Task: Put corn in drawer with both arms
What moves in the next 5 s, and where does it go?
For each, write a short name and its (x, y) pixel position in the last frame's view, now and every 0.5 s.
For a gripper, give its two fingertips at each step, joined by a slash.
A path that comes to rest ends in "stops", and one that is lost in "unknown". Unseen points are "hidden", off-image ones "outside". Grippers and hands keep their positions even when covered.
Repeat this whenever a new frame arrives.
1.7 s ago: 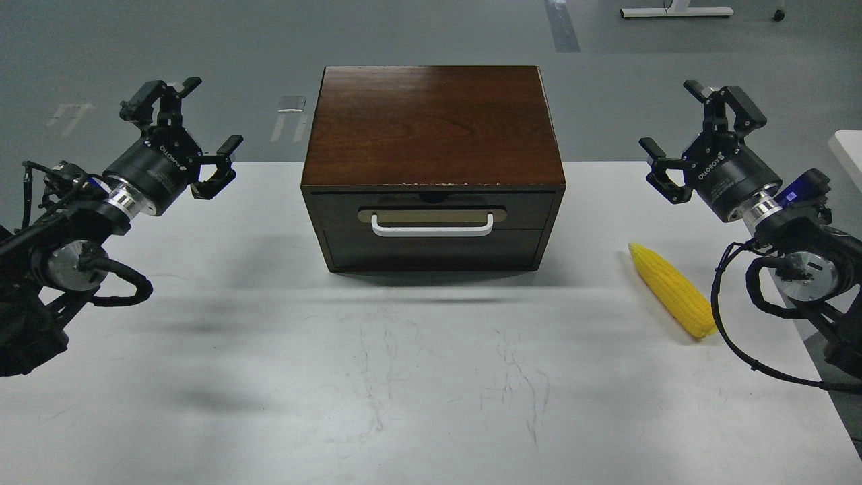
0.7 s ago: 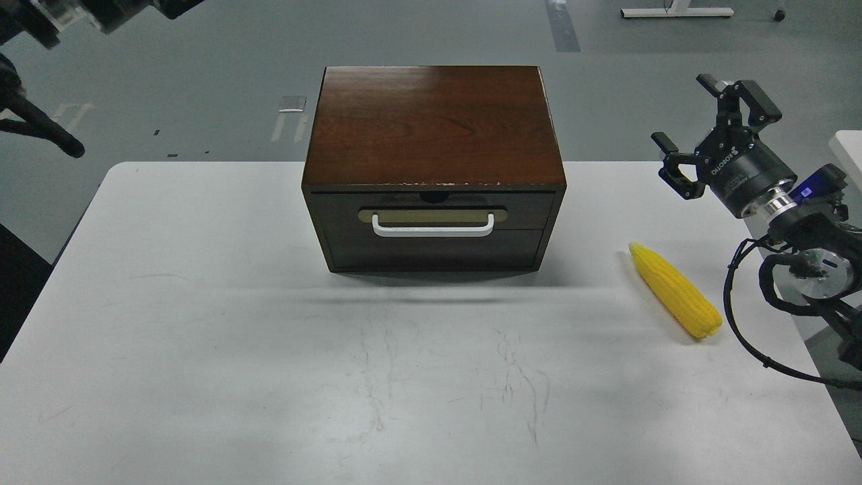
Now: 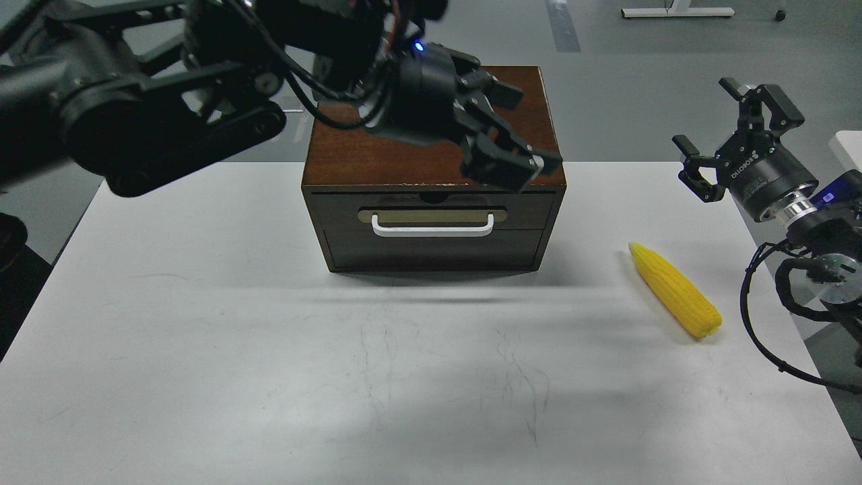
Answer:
dark wooden drawer with white handle: (432, 210) (432, 210) (432, 210) (432, 210) (432, 210) (432, 210) (432, 210) (432, 214) (432, 226) (432, 239) (432, 241)
robot's left gripper: (559, 154)/(523, 98) (476, 250)/(476, 186) (463, 258)/(465, 196) (457, 266)/(460, 204) (446, 275)/(450, 214) (437, 276)/(442, 216) (429, 281)/(434, 222) (426, 297)/(434, 238) (434, 325)/(447, 263) (429, 363)/(450, 298) (467, 328)/(481, 254)
robot's right gripper: (726, 83)/(681, 136) (740, 84)/(693, 136) (741, 84)/(693, 136) (743, 85)/(695, 137) (743, 87)/(695, 139) (745, 87)/(698, 139) (750, 86)/(702, 139) stops

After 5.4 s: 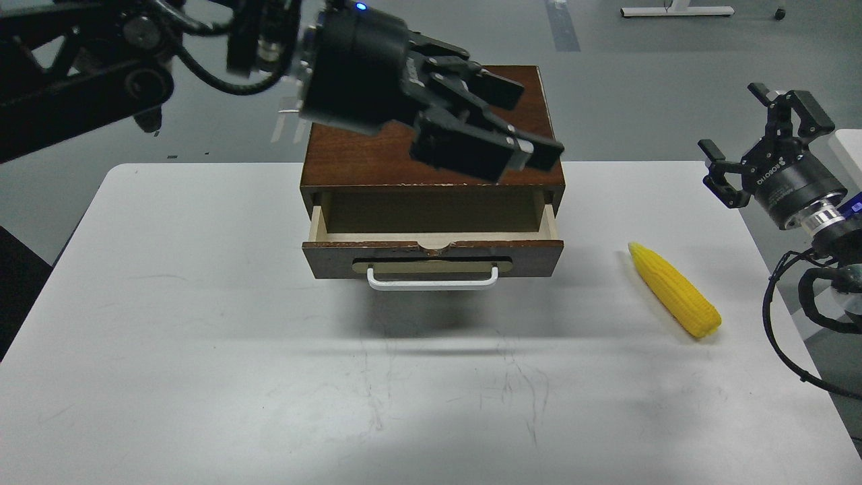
yellow corn cob: (675, 291) (675, 291) (675, 291) (675, 291) (675, 291) (675, 291) (674, 264) (606, 155) (502, 108) (426, 169) (438, 193)
robot's left gripper: (563, 166)/(527, 106) outside/(364, 8) outside/(237, 60) outside/(237, 66) outside/(238, 65) outside/(236, 65) outside/(236, 65) outside/(236, 63) outside/(227, 57) outside/(216, 53) outside/(215, 53)
robot's right gripper: (756, 88)/(707, 140) (765, 88)/(717, 141) (730, 121)/(714, 174) (674, 242)/(714, 241) (659, 285)/(699, 263) (664, 302)/(696, 283) (674, 297)/(677, 295) (638, 142)/(641, 140) (465, 127)/(467, 122) (446, 172)/(446, 167) (460, 206)/(460, 195)

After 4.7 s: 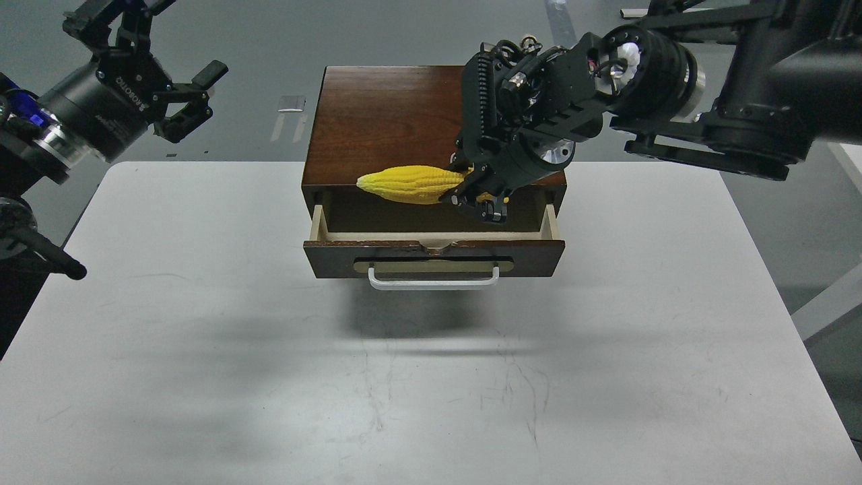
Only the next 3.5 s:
yellow corn cob: (434, 186) (442, 200) (449, 211) (452, 223) (454, 232) stops
robot's left gripper: outside/(216, 53) outside/(213, 52) outside/(213, 53) outside/(213, 53) outside/(215, 53) outside/(239, 61) (213, 19)/(257, 85) (219, 44)/(262, 104)
robot's right gripper: (453, 191)/(453, 185) (464, 218)/(464, 196) (467, 231)/(467, 192) (467, 233)/(467, 190) (446, 170)/(465, 109) outside/(553, 8) (695, 22)/(658, 82) (681, 110)/(642, 161)

